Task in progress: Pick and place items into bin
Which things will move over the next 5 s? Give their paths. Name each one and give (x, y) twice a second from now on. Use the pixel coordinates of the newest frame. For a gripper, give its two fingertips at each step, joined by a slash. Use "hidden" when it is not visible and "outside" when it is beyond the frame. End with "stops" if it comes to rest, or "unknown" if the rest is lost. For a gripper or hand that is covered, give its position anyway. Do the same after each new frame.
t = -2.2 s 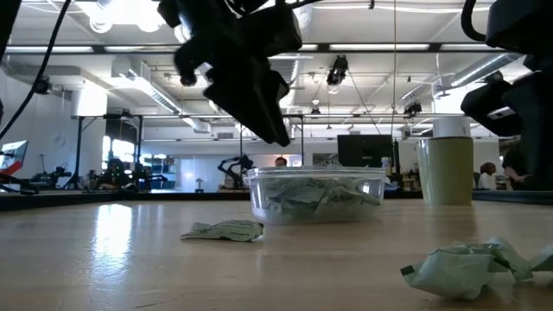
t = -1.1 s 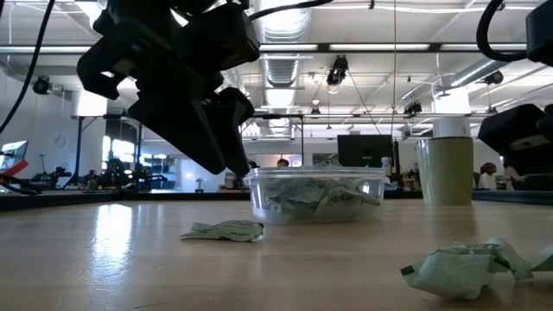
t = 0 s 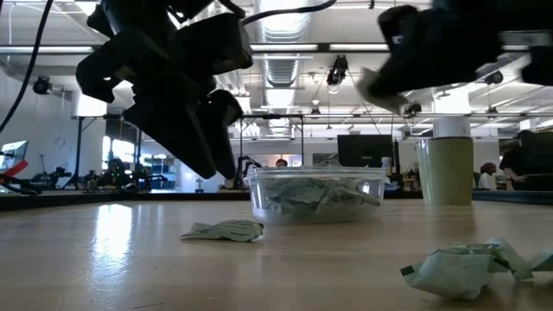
crumpled green wrapper with bold print: (380, 91) (344, 142) (337, 156) stops
flattened green wrapper: (225, 231) (225, 231) (225, 231) (225, 231) (223, 230) (219, 225) (203, 192) (266, 135) (274, 150) (283, 166) (284, 169)
robot's left gripper: (234, 175)/(215, 174) (205, 137)/(191, 140) (196, 119)/(185, 120) (232, 117)/(208, 115) (233, 217)/(206, 235) (213, 234)/(209, 236) (197, 197)/(197, 198) (261, 137)/(261, 137) (276, 155)/(275, 156) (279, 150)/(275, 157) (274, 123)/(265, 128)
robot's right gripper: (374, 94)/(374, 94) (331, 140)/(331, 140) (334, 147)/(329, 145) (348, 94)/(342, 95) (391, 46)/(384, 48) (403, 51)/(396, 53) (421, 83)/(414, 84) (424, 89)/(419, 89) (425, 90)/(420, 91) (439, 94)/(432, 96) outside

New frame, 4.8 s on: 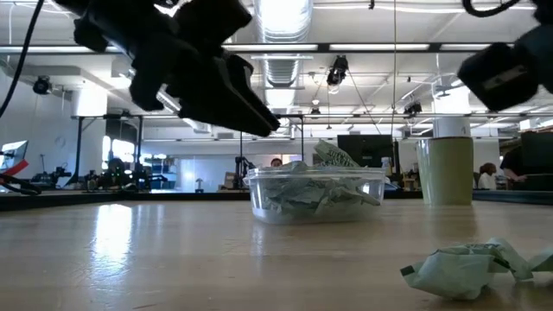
crumpled green wrapper with bold print: (335, 158) (335, 158) (335, 158) (335, 158) (335, 158) (335, 162) (335, 170) (335, 174) (335, 173) (335, 173) hidden
crumpled green wrapper: hidden hidden hidden hidden (462, 117) (340, 132) (336, 156) (335, 162) (337, 164) (337, 164) hidden
robot's left gripper: (278, 128)/(271, 133) (274, 122)/(264, 127) (272, 125)/(262, 129) (270, 127)/(261, 131) (269, 128)/(259, 133) (254, 144)/(242, 149) (254, 144)/(241, 150) (254, 144)/(241, 150) (251, 141)/(238, 146) (278, 70)/(244, 61) (411, 145)/(370, 140)
robot's right gripper: outside outside outside outside (405, 87)/(405, 86) (332, 133)/(331, 133) (339, 172)/(339, 171) (341, 167)/(335, 164) (340, 116)/(328, 116) (425, 129)/(408, 133) (486, 163)/(461, 164)

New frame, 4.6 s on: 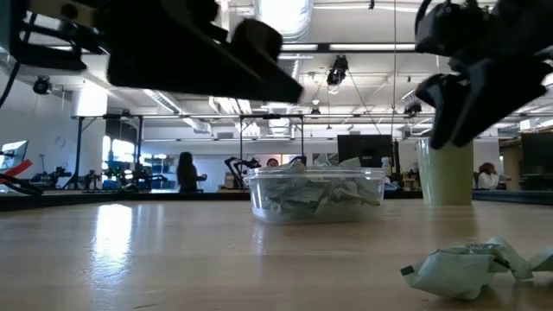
crumpled green wrapper: (453, 271) (453, 271) (453, 271) (453, 271) (492, 268) (491, 263) (444, 217) (389, 170) (339, 136) (287, 148) (283, 161)
twisted green wrapper: (515, 259) (515, 259) (515, 259) (515, 259) (542, 263) hidden hidden hidden hidden hidden hidden
robot's left gripper: (293, 90)/(258, 84) (429, 165)/(390, 165) (477, 168)/(444, 175) (516, 223)/(487, 251) (506, 284)/outside (489, 287)/(476, 300) (454, 229)/(451, 232) (377, 181)/(375, 183) (348, 138)/(347, 140) (273, 152)/(272, 153) (285, 140)/(280, 145)
robot's right gripper: (450, 142)/(431, 145) (486, 163)/(461, 164) (486, 163)/(461, 163) (486, 163)/(461, 164) (486, 163)/(461, 164) (487, 164)/(461, 165) (487, 165)/(462, 166) (488, 168)/(463, 168) (489, 172)/(464, 171) stops

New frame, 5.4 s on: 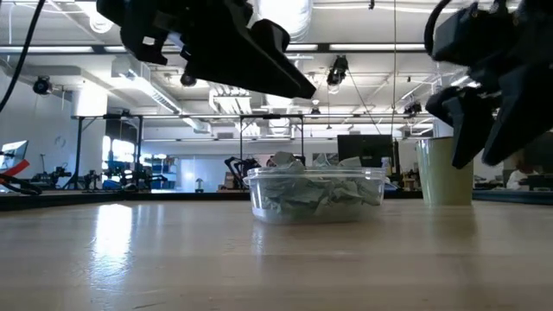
twisted green wrapper: hidden hidden hidden hidden hidden (361, 119) (317, 143) (317, 162) stops
robot's left gripper: (312, 92)/(299, 91) (237, 109)/(226, 111) (199, 114)/(189, 114) (197, 109)/(187, 108) (197, 109)/(186, 108) (197, 108)/(187, 107) (197, 108)/(187, 107) (198, 107)/(188, 106) (232, 42)/(225, 40) (219, 14)/(219, 11) (172, 23)/(168, 17)
robot's right gripper: (488, 166)/(460, 168) outside/(484, 133) outside/(542, 183) outside outside (371, 128)/(371, 127) (317, 143)/(316, 142) (319, 141)/(311, 134) (348, 46)/(340, 47) outside outside/(438, 0)

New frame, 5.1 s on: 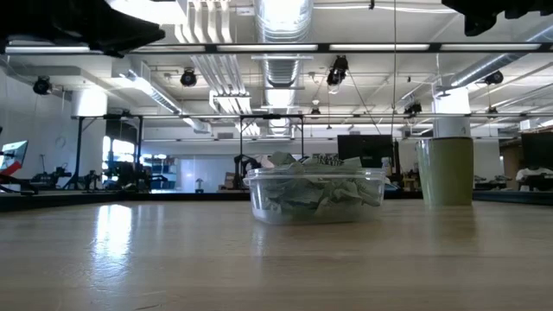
robot's left gripper: (166, 29)/(161, 24) (139, 39)/(133, 32) (140, 41)/(134, 35) (143, 60)/(139, 57) (143, 60)/(139, 56) (143, 64)/(139, 61) (144, 73)/(139, 69) (143, 88)/(136, 86) (145, 101)/(138, 102) (146, 111)/(138, 112) (146, 116)/(138, 118)
robot's right gripper: outside/(442, 0) (461, 14)/(453, 22) outside/(476, 7) (475, 10)/(461, 18) (448, 50)/(439, 55) (443, 64)/(434, 69) (442, 68)/(434, 73) stops

